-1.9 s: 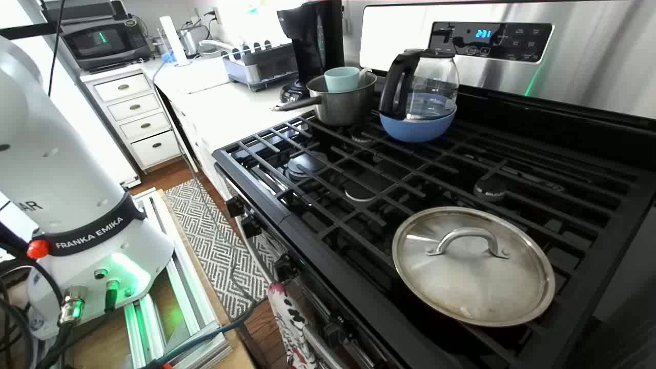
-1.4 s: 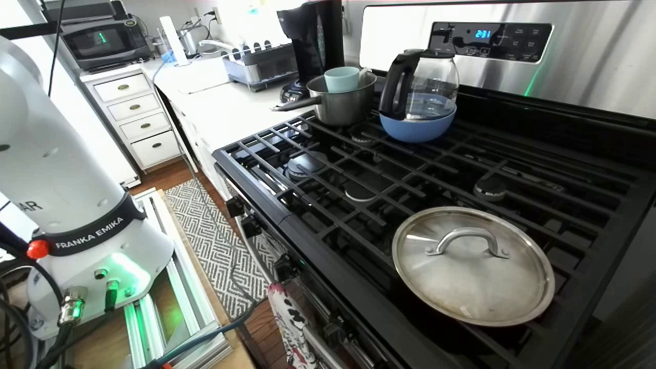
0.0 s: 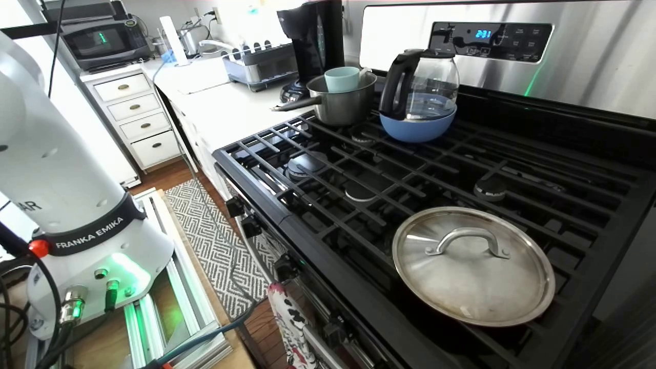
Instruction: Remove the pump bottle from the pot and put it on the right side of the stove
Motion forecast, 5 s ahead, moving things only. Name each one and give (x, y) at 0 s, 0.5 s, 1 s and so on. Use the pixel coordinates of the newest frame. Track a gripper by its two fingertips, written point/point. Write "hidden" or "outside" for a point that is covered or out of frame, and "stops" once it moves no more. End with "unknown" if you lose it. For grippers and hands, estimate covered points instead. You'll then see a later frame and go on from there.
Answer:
clear pump bottle with green liquid: (347, 91) (347, 91) (347, 91) (347, 91) (347, 91) (347, 91) (347, 91) (349, 90) (348, 88) (346, 78) (347, 50)
gripper: outside (359, 20)/(333, 9) (354, 34)/(330, 22) (353, 36)/(330, 24) (350, 54)/(330, 44) (362, 69)/(346, 60) (367, 74)/(355, 68) (371, 74)/(362, 70) (362, 72)/(360, 71) (359, 54)/(356, 53) (359, 20)/(356, 19)

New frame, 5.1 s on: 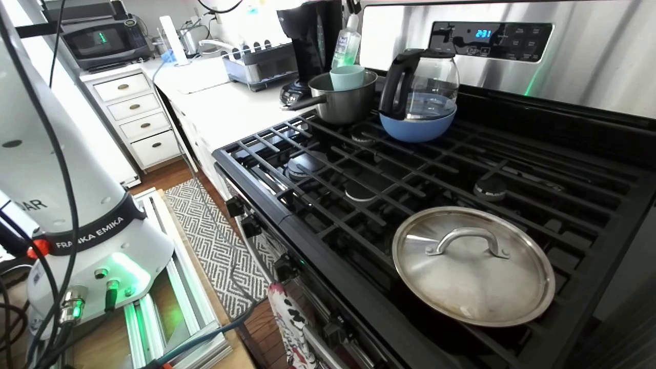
clear pump bottle with green liquid: (347, 42) (356, 14) (387, 2) (425, 1) (451, 7) (468, 14) (503, 26) (543, 61) (570, 87) (597, 111) (601, 125)
gripper: (358, 13)/(355, 12) outside outside outside outside outside outside outside (597, 48)/(597, 45) (623, 64)/(623, 61) (633, 89)/(633, 86)

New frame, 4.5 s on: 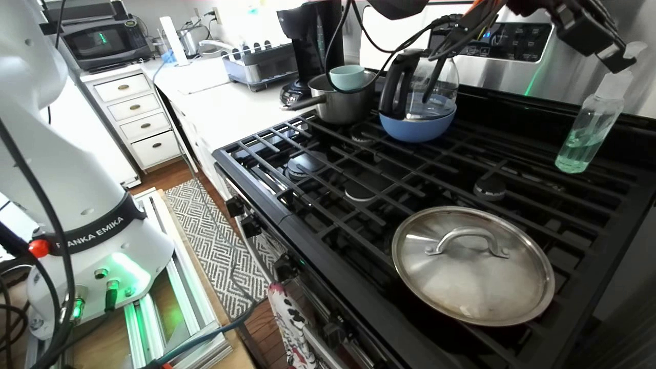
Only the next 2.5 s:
clear pump bottle with green liquid: (599, 113) (601, 126) (602, 138) (594, 141) stops
gripper: (624, 66)/(624, 62) (633, 91)/(633, 87) (627, 93)/(627, 89) (618, 99)/(618, 95) (615, 105)/(616, 92) (612, 105)/(612, 84)

